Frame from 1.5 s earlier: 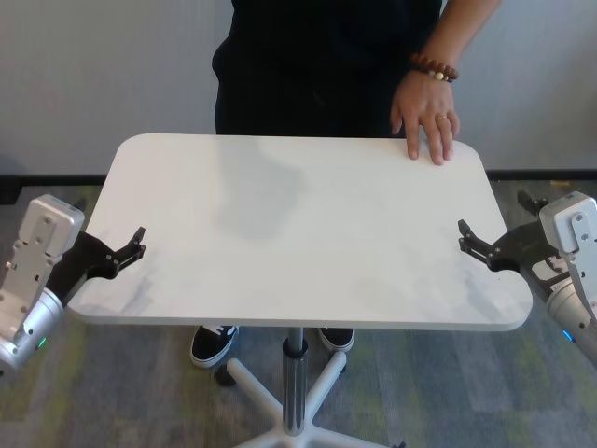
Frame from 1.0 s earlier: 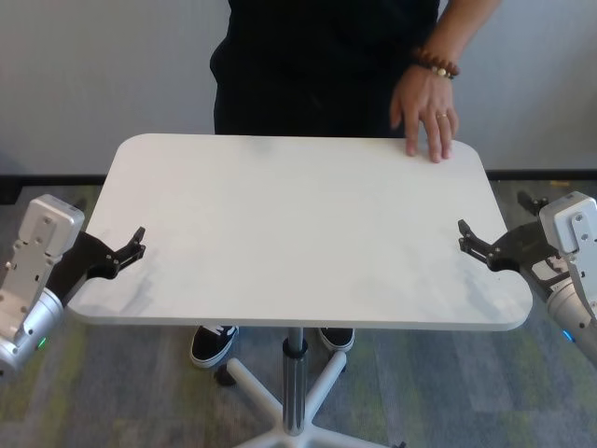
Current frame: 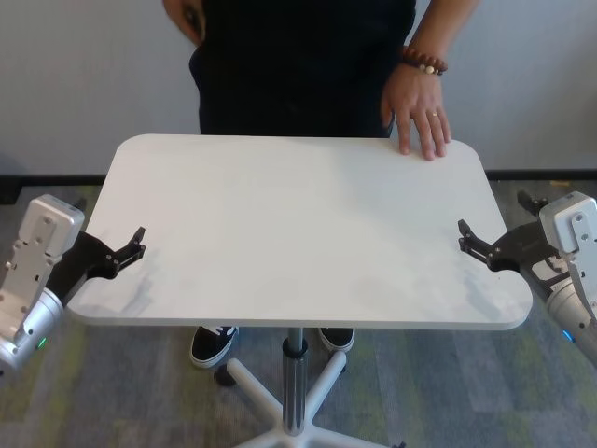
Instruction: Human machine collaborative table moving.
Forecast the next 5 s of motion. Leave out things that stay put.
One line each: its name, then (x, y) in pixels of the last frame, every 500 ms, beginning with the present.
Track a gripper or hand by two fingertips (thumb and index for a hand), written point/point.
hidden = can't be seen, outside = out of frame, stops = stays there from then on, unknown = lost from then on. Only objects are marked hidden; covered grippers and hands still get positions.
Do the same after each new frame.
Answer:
left gripper: (143, 229)/(84, 200) (138, 235)/(77, 205) (133, 241)/(70, 211) (111, 287)/(49, 248) (115, 333)/(66, 284) (139, 359)/(102, 309) (165, 382)/(139, 330) (188, 365)/(166, 315) (180, 349)/(155, 301) (172, 333)/(144, 287) (173, 324)/(147, 279)
right gripper: (461, 221)/(521, 193) (463, 233)/(523, 203) (464, 245)/(525, 212) (470, 295)/(528, 253) (467, 329)/(519, 282) (460, 343)/(509, 295) (454, 355)/(499, 305) (457, 354)/(502, 304) (443, 342)/(485, 291) (429, 330)/(467, 278) (423, 326)/(459, 276)
hand on the left: (202, 35)/(200, 47) (169, 93)/(157, 105) (136, 150)/(114, 163) (127, 167)/(105, 174) (129, 167)/(109, 168) (130, 167)/(110, 167) (130, 167)/(111, 167) (130, 167)/(111, 167) (129, 168)/(111, 168) (129, 168)/(110, 168) (127, 170)/(106, 170)
hand on the right: (386, 126)/(404, 152) (382, 127)/(404, 153) (379, 129)/(404, 154) (413, 144)/(456, 157) (433, 157)/(483, 169) stops

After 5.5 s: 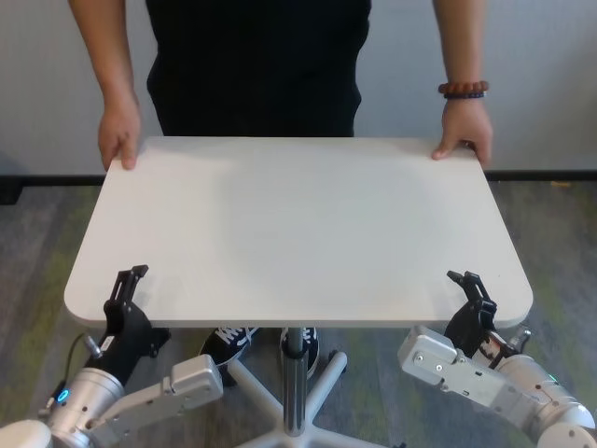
left gripper: (169, 315)/(145, 267) (167, 311)/(142, 263) (170, 314)/(145, 267) (174, 315)/(149, 268) (175, 315)/(150, 267) (175, 315)/(150, 267) (175, 315)/(150, 267) (175, 315)/(150, 267) (173, 311)/(151, 269) (168, 301)/(154, 274) (164, 292)/(157, 278)
right gripper: (415, 320)/(449, 273) (409, 318)/(444, 272) (410, 318)/(446, 271) (416, 316)/(451, 269) (416, 316)/(450, 269) (416, 316)/(450, 270) (416, 316)/(450, 270) (416, 316)/(450, 270) (419, 313)/(448, 272) (427, 304)/(444, 279) (433, 297)/(440, 284)
hand on the left: (128, 167)/(108, 171) (132, 163)/(112, 167) (133, 163)/(114, 167) (133, 163)/(114, 166) (133, 163)/(113, 166) (133, 163)/(113, 165) (133, 163)/(113, 162) (132, 160)/(115, 158) (134, 156)/(118, 154) (135, 155)/(120, 152) (137, 154)/(122, 149)
hand on the right: (435, 157)/(486, 167) (437, 160)/(487, 166) (437, 160)/(488, 166) (438, 160)/(490, 169) (439, 159)/(489, 171) (439, 159)/(489, 172) (447, 162)/(489, 171) (462, 164)/(488, 170) (465, 164)/(488, 169) (465, 164)/(489, 168) (471, 166)/(491, 171)

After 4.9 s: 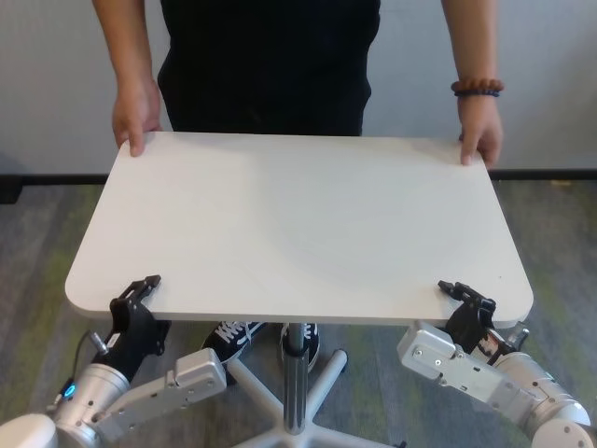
white rolling table: (299, 246) (299, 246) (299, 246) (300, 246) (303, 243) (307, 231) (306, 226) (310, 217) (301, 204) (304, 198) (310, 192)
left gripper: (164, 292)/(157, 278) (164, 292)/(158, 279) (164, 292)/(159, 280) (165, 292)/(159, 280) (169, 291)/(163, 279) (169, 279)/(163, 267) (168, 272)/(162, 259) (169, 255)/(163, 243) (166, 239)/(161, 227) (173, 232)/(167, 220) (178, 223)/(173, 210)
right gripper: (433, 297)/(440, 284) (433, 297)/(440, 284) (433, 297)/(440, 284) (434, 296)/(441, 283) (438, 290)/(445, 277) (444, 275)/(451, 262) (444, 273)/(451, 259) (448, 259)/(455, 246) (454, 249)/(461, 236) (456, 237)/(463, 224) (456, 225)/(463, 212)
hand on the left: (136, 154)/(121, 150) (138, 151)/(126, 145) (131, 147)/(129, 141) (129, 147)/(130, 140) (132, 147)/(129, 139) (134, 134)/(128, 128) (139, 119)/(125, 115) (150, 113)/(133, 107) (146, 100)/(126, 96) (151, 98)/(130, 95) (161, 95)/(138, 91)
hand on the right: (465, 163)/(490, 167) (487, 175)/(495, 182) (480, 179)/(494, 183) (478, 177)/(495, 181) (485, 175)/(499, 177) (497, 161)/(508, 161) (498, 154)/(509, 154) (504, 147)/(512, 145) (490, 137)/(497, 135) (488, 126)/(494, 131) (492, 122)/(498, 128)

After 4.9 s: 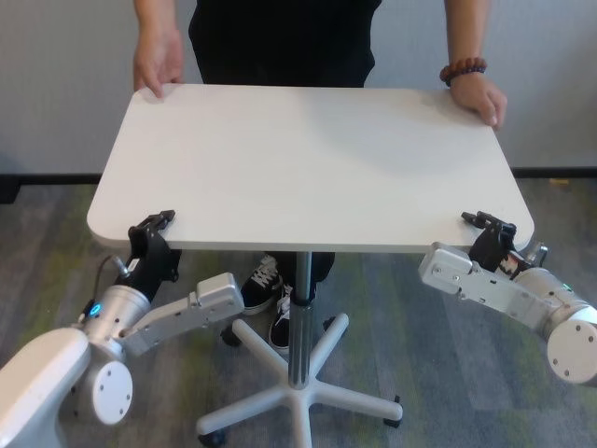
white rolling table: (309, 193) (313, 187) (314, 180) (311, 175) (310, 171) (308, 170) (306, 171) stops
left gripper: (177, 225)/(172, 213) (183, 213)/(178, 201) (186, 205)/(181, 193) (186, 203)/(182, 191) (187, 202)/(183, 190) (187, 201)/(183, 189) (187, 201)/(182, 189) (187, 202)/(183, 190) (191, 208)/(186, 196) stops
right gripper: (455, 228)/(463, 215) (457, 216)/(465, 203) (452, 206)/(460, 193) (447, 196)/(454, 183) (441, 188)/(449, 175) (438, 187)/(446, 174) (436, 187)/(443, 174) (434, 188)/(441, 175) stops
hand on the left: (160, 96)/(137, 92) (165, 91)/(143, 88) (167, 85)/(144, 82) (163, 86)/(140, 81) (162, 84)/(140, 80) (161, 84)/(139, 80) (160, 85)/(137, 81) stops
hand on the right: (492, 123)/(498, 129) (494, 117)/(499, 123) (491, 110)/(496, 116) (485, 102)/(489, 109) (481, 95)/(486, 101) (478, 94)/(483, 101) (475, 96)/(480, 102) stops

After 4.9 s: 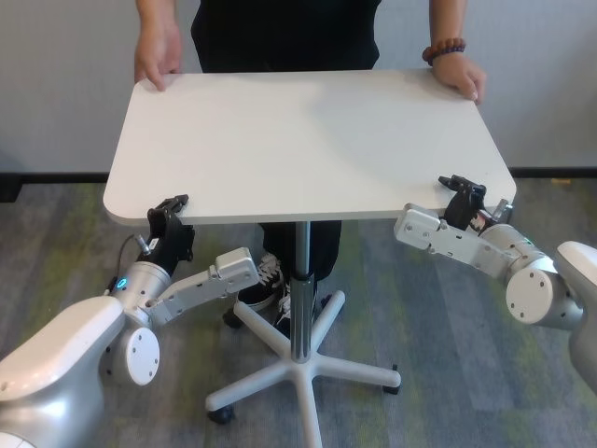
left gripper: (191, 209)/(186, 197) (191, 209)/(186, 197) (191, 209)/(186, 197) (191, 210)/(185, 197) (194, 215)/(184, 194) (198, 221)/(182, 190) (201, 228)/(181, 186) (200, 244)/(181, 199) (191, 273)/(161, 227) (193, 273)/(145, 233) (185, 283)/(133, 245)
right gripper: (433, 192)/(440, 179) (433, 192)/(440, 179) (433, 192)/(440, 179) (431, 196)/(442, 176) (426, 201)/(443, 173) (422, 206)/(445, 170) (417, 211)/(447, 167) (416, 227)/(446, 184) (413, 235)/(447, 191) (395, 245)/(436, 197) (364, 261)/(408, 212)
hand on the left: (161, 90)/(138, 85) (162, 89)/(138, 84) (163, 87)/(138, 84) (165, 87)/(139, 84) (166, 88)/(140, 85) (168, 90)/(142, 87) (169, 91)/(144, 89) (173, 91)/(148, 88) (173, 91)/(147, 89) (173, 91)/(145, 93) (171, 84)/(148, 88)
hand on the right: (474, 98)/(479, 104) (474, 98)/(479, 104) (474, 98)/(479, 104) (474, 100)/(479, 106) (472, 102)/(477, 108) (470, 104)/(476, 110) (468, 105)/(475, 112) (472, 107)/(478, 113) (471, 109)/(477, 116) (469, 110)/(480, 120) (438, 108)/(477, 117)

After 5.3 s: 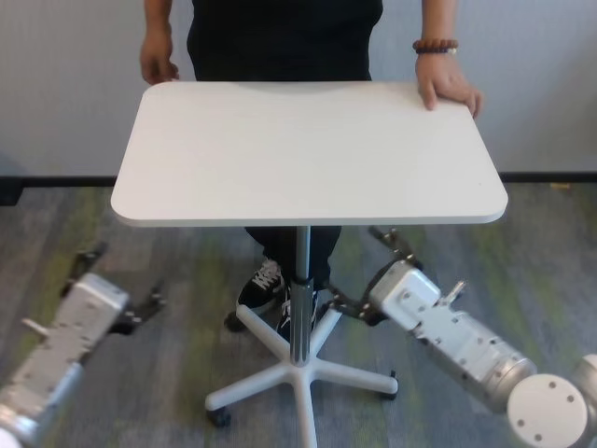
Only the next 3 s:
left gripper: (161, 283)/(104, 245) (133, 267)/(74, 230) (136, 247)/(73, 206) (138, 228)/(72, 183) stops
right gripper: (327, 285)/(370, 229) (317, 269)/(360, 213) (318, 247)/(361, 188) (319, 226)/(362, 163) stops
hand on the left: (171, 79)/(152, 84) (144, 91)/(135, 95) (150, 94)/(135, 99) (156, 98)/(135, 104) stops
hand on the right: (430, 107)/(475, 117) (400, 93)/(467, 107) (403, 95)/(469, 109) (405, 98)/(472, 110) stops

